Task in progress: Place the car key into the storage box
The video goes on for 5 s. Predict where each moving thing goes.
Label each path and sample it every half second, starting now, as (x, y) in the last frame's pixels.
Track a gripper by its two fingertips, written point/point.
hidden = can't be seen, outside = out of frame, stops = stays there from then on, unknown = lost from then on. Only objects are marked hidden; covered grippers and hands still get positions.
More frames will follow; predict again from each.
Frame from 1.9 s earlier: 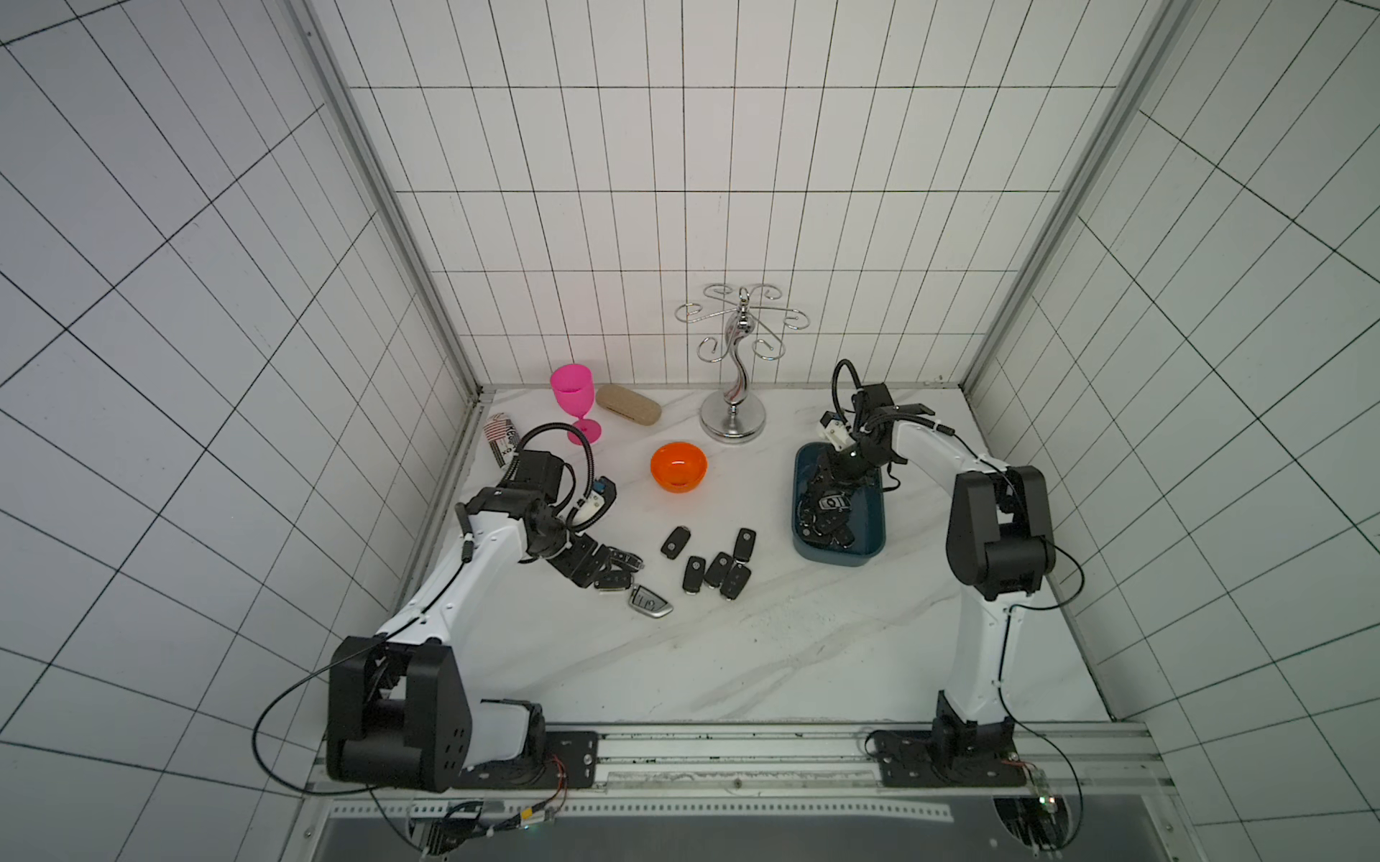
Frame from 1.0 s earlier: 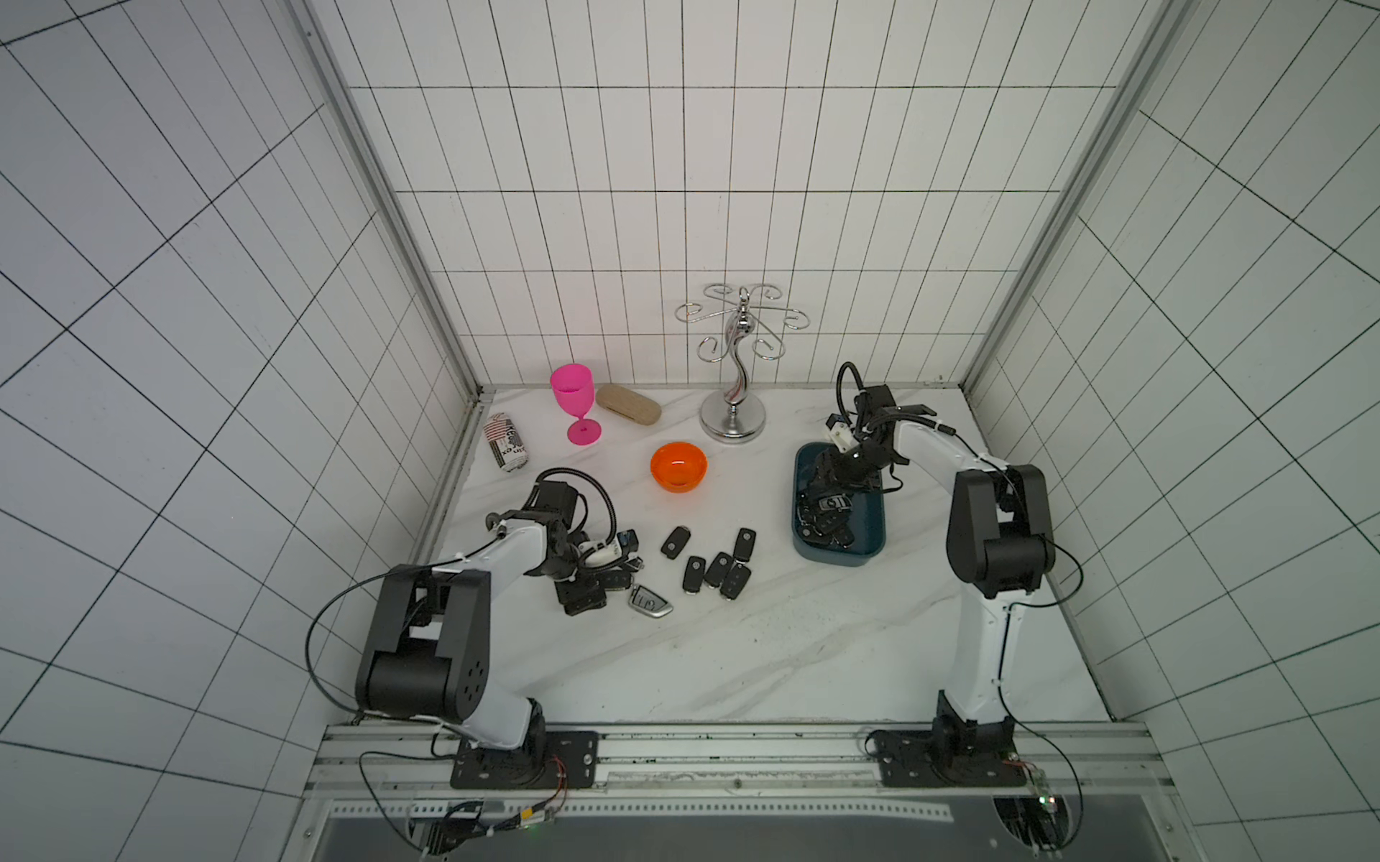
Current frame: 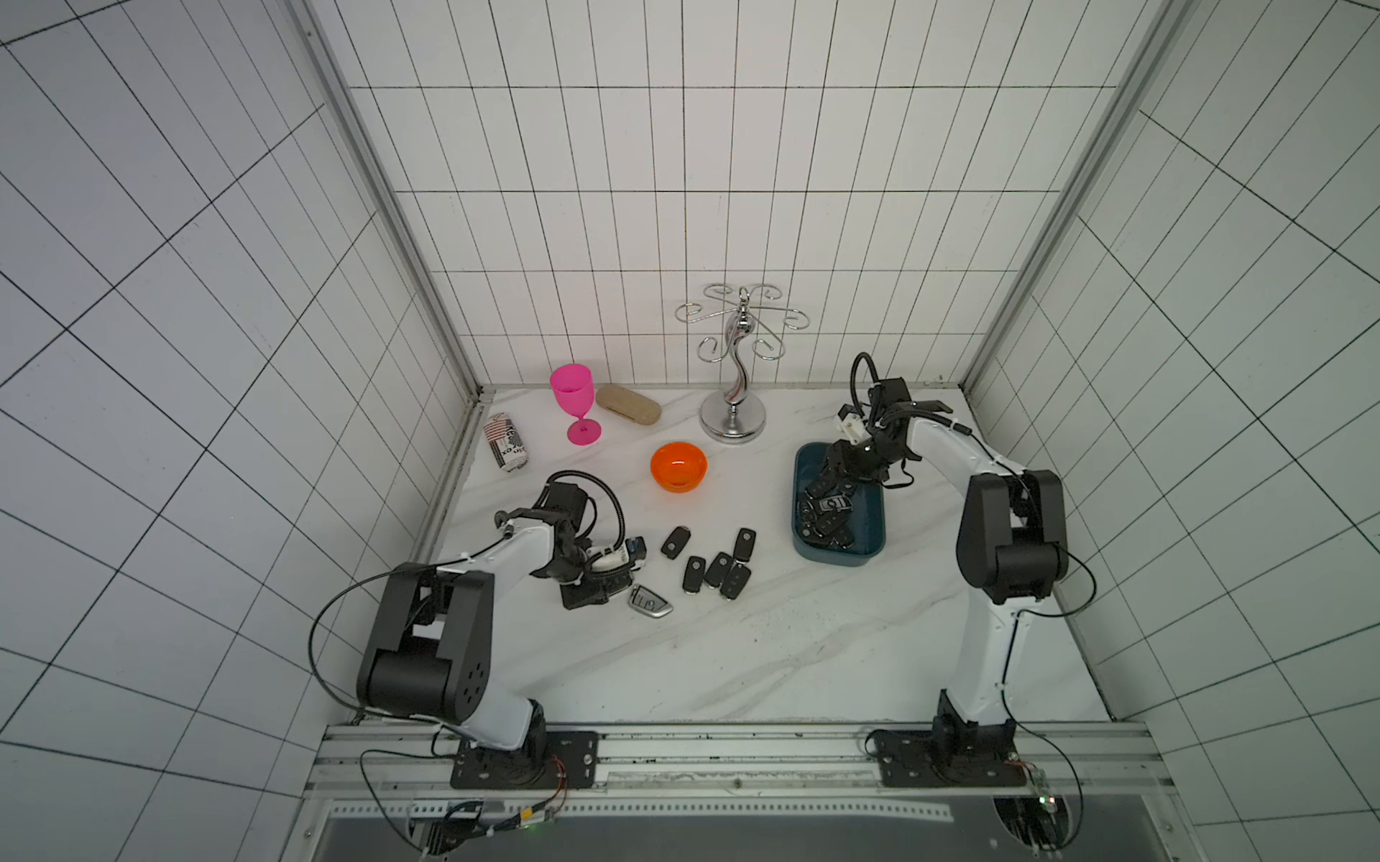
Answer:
black car key: (615, 580) (639, 532) (672, 497) (697, 490) (707, 476) (711, 469) (711, 469) (709, 470) (717, 483) (797, 469) (839, 488)
robot's left gripper: (600, 583)/(604, 603) (598, 558)/(603, 573) (660, 490)/(667, 506) (688, 481)/(694, 496) (697, 470)/(704, 484) (702, 464)/(709, 477) (703, 459)/(710, 472) (698, 469)/(705, 482) (696, 459)/(713, 496) (631, 433)/(669, 465) (600, 475)/(640, 498)
robot's right gripper: (819, 477)/(841, 481) (820, 463)/(844, 468) (767, 466)/(784, 468) (742, 463)/(754, 471) (730, 469)/(743, 483) (719, 452)/(722, 471) (709, 459)/(710, 473) (710, 468)/(710, 473) (715, 483)/(716, 488) (800, 468)/(806, 469) (840, 493)/(848, 492)

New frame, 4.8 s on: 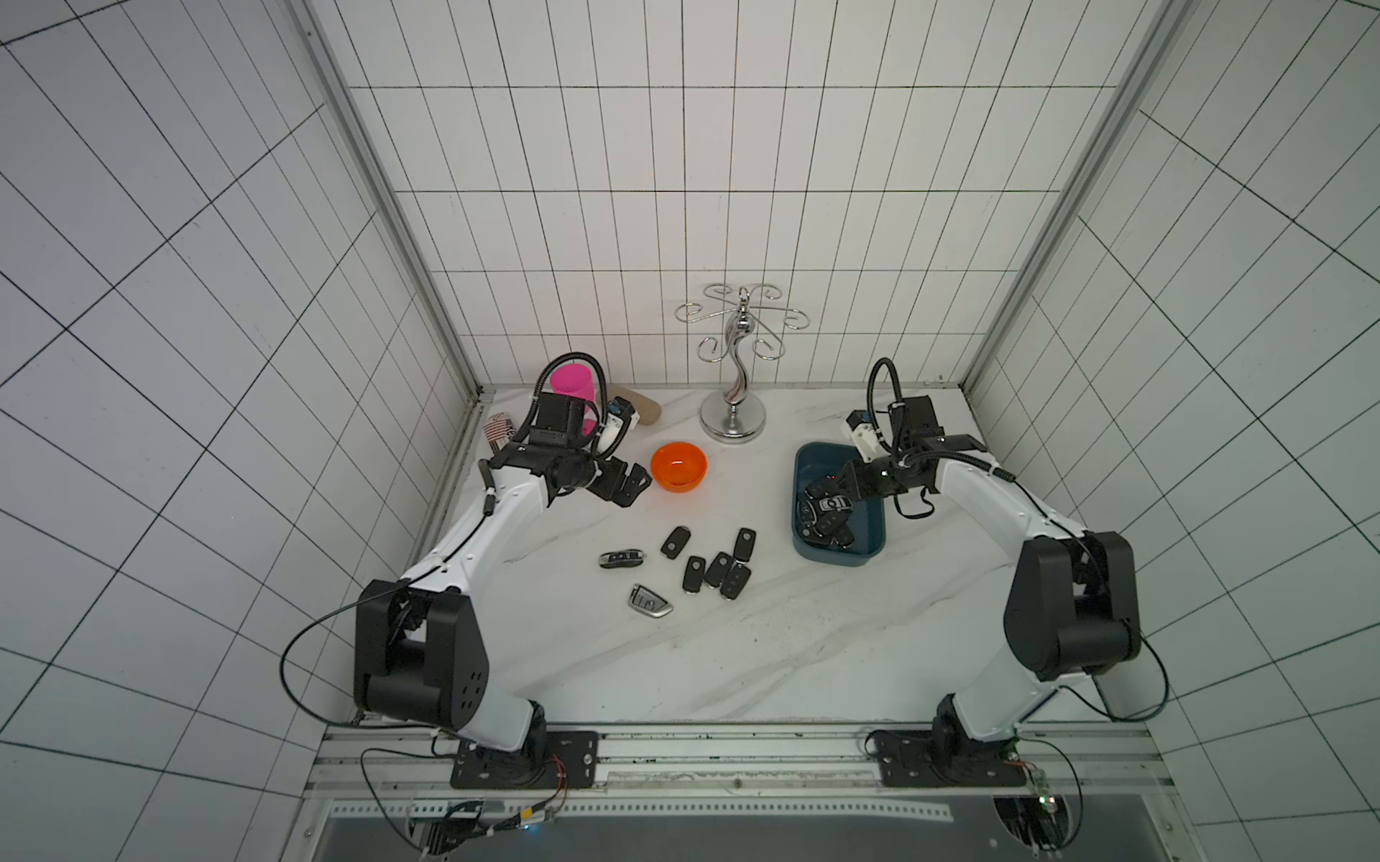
black car key: (847, 483) (829, 495) (822, 503) stops
black car key with chrome trim: (621, 558) (621, 558) (621, 558) (621, 558) (624, 550) (625, 554) (627, 554) (627, 554) (627, 550) (625, 543) (638, 519)
robot's left gripper: (608, 458)/(649, 482) (587, 485)/(629, 508) (584, 525)/(620, 557) (588, 561)/(610, 604) (608, 540)/(617, 566) (607, 563)/(612, 584) (608, 549)/(620, 584) (614, 540)/(628, 580) (619, 534)/(635, 568) (613, 538)/(628, 559) (615, 559)/(622, 568)

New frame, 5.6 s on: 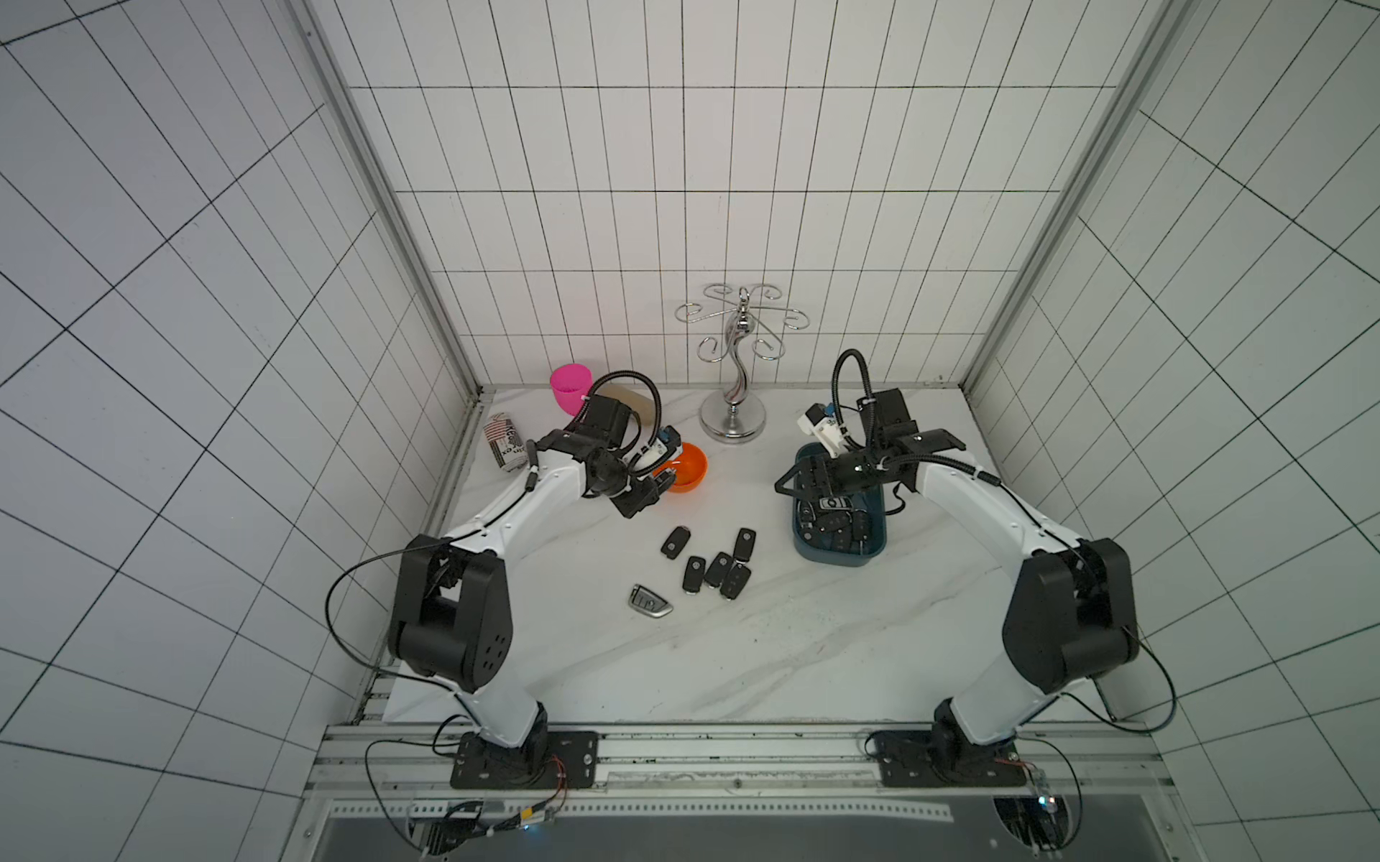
black car key with chrome trim: (653, 489) (718, 499) (736, 498) (745, 503) (763, 497) (809, 485) (824, 494) (828, 503) stops
robot's left gripper: (648, 492)/(655, 501) (707, 498)/(713, 510) (720, 494)/(725, 506) (729, 496)/(734, 510) (728, 476)/(748, 523) (633, 435)/(673, 467) (573, 477)/(618, 497) (584, 518)/(621, 543) (630, 548)/(654, 588) (637, 590)/(642, 637) (644, 585)/(642, 633)
robot's right gripper: (777, 487)/(799, 484) (748, 489)/(765, 491) (741, 488)/(754, 491) (740, 495)/(742, 496) (750, 493)/(754, 493) (821, 473)/(829, 471) (839, 488)/(846, 486) (833, 500)/(841, 498) (826, 506)/(850, 498) (826, 501)/(857, 491) (830, 493)/(861, 483)

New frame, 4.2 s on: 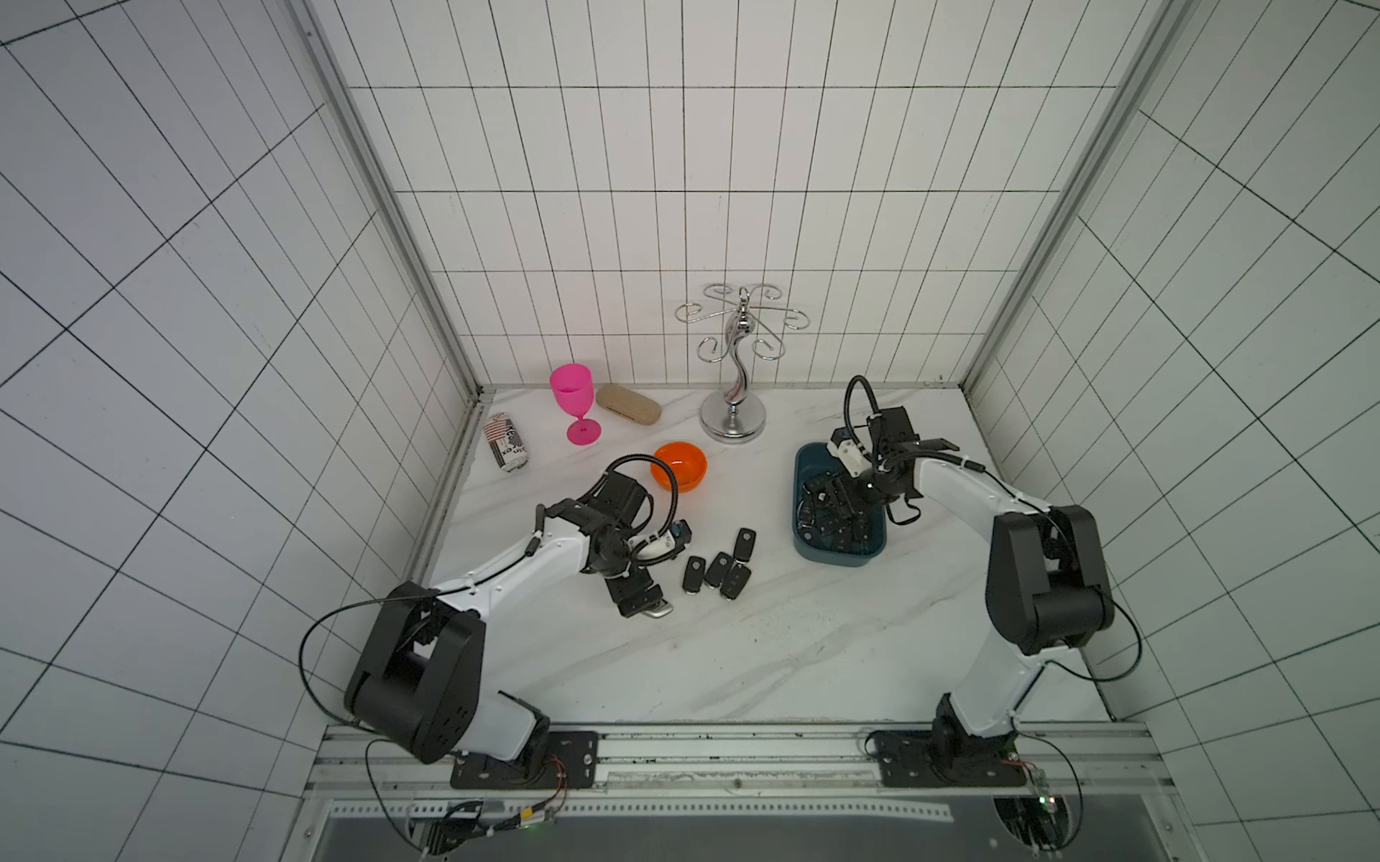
silver car key: (649, 601) (651, 602) (653, 603) (652, 598) (652, 592) (679, 549) (733, 489) (757, 487) (770, 481) (811, 479) (823, 492)
robot's left gripper: (637, 562)/(655, 606) (637, 597)/(636, 646) (646, 579)/(643, 626) (654, 574)/(652, 607) (642, 595)/(642, 612) (671, 535)/(675, 552) (735, 483)/(740, 500) (761, 479)/(765, 496) (765, 473)/(769, 491) (757, 455)/(773, 507) (675, 485)/(698, 532)
robot's right gripper: (824, 507)/(853, 498) (827, 496)/(859, 486) (831, 493)/(862, 483) (833, 492)/(866, 483) (833, 492)/(864, 483) (808, 480)/(837, 474) (769, 474)/(787, 475) (761, 474)/(772, 476) (762, 480)/(764, 481) (795, 479)/(799, 479) (836, 498)/(842, 496)

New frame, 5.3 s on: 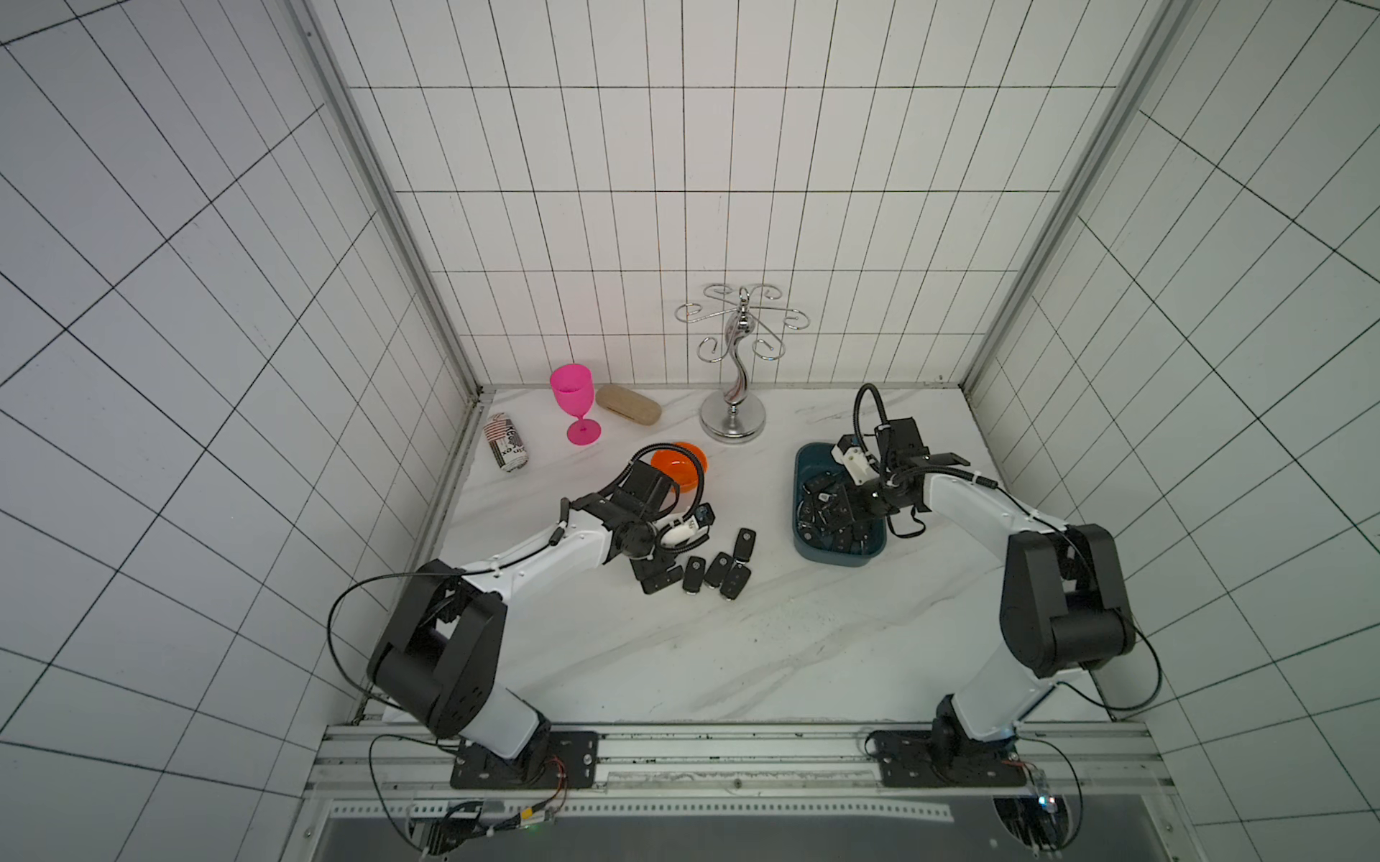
black car key: (675, 541) (675, 541) (675, 541) (675, 541) (675, 541) (675, 539) (680, 527) (712, 506) (730, 504) (747, 506) (765, 511)
robot's left gripper: (655, 528)/(674, 576) (649, 518)/(679, 553) (647, 517)/(677, 547) (648, 523)/(677, 551) (653, 531)/(677, 555) (663, 539)/(673, 550) (667, 540)/(674, 549) (703, 497)/(709, 510) (722, 499)/(727, 512) (741, 500)/(745, 514) (751, 501)/(758, 523)
robot's right gripper: (833, 511)/(838, 510) (827, 514)/(834, 513) (818, 513)/(839, 509) (817, 513)/(842, 508) (816, 512)/(846, 505) (819, 496)/(852, 487) (797, 494)/(823, 489) (763, 496)/(777, 493) (747, 503)/(757, 503) stops

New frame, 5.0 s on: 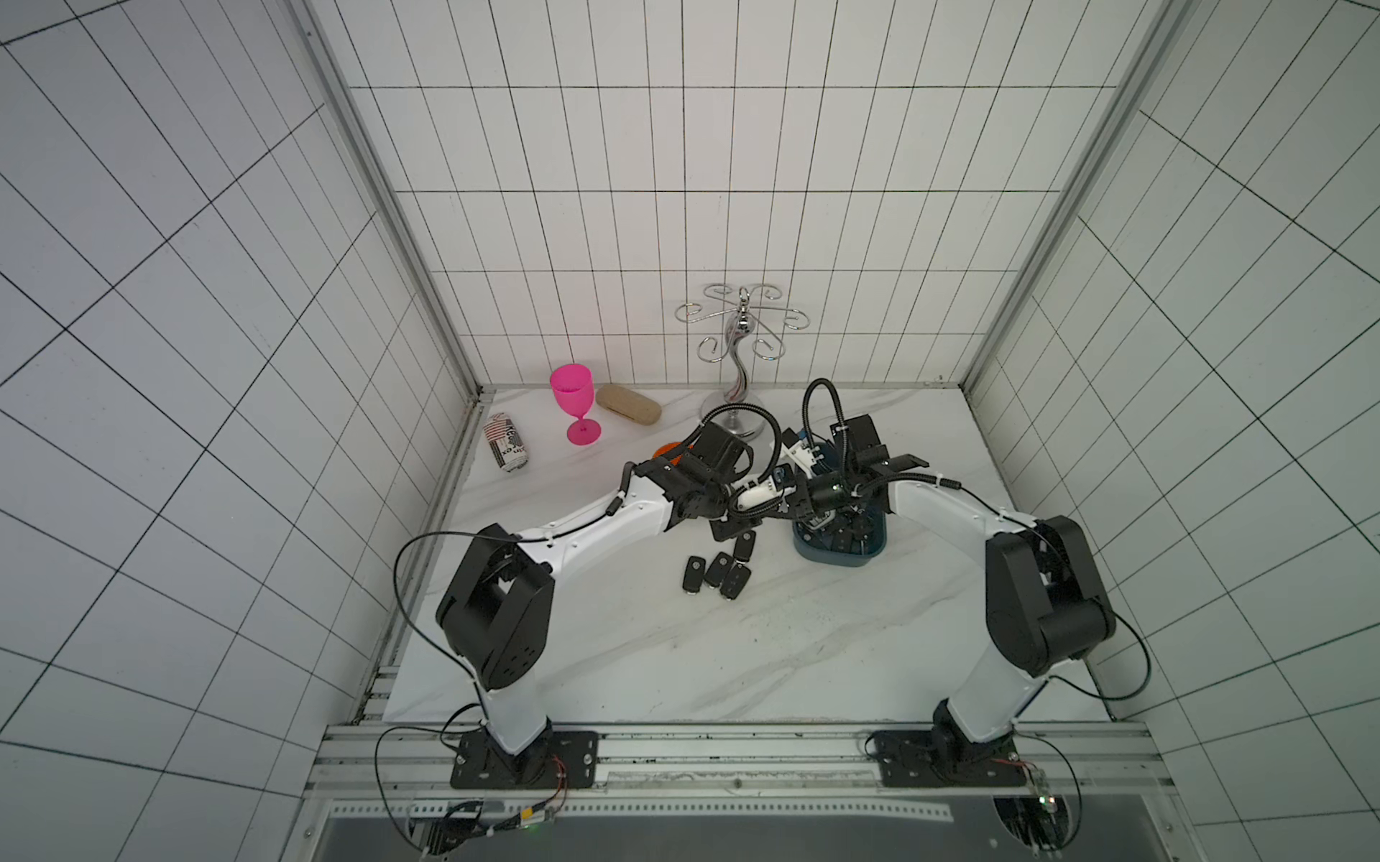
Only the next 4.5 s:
black car key: (765, 511) (792, 496) (825, 495) stops
black car key: (694, 573) (694, 573) (694, 573) (694, 573) (695, 573) (696, 573) (696, 573) (699, 551) (703, 524) (714, 516)
robot's left gripper: (751, 501)/(758, 523) (739, 470)/(763, 518) (658, 465)/(694, 502) (656, 538)/(685, 581) (669, 564)/(698, 605) (676, 562)/(705, 600) (686, 566)/(703, 588) (689, 578)/(697, 589) (703, 504)/(712, 517) (715, 493)/(724, 506)
robot's right gripper: (752, 510)/(755, 511) (776, 499)/(781, 498) (828, 496)/(835, 494) (823, 495)/(832, 493) (817, 495)/(837, 491) (819, 484)/(842, 480) (828, 476)/(852, 472) (823, 470)/(844, 467) (790, 465)/(800, 469) (761, 477)/(767, 482)

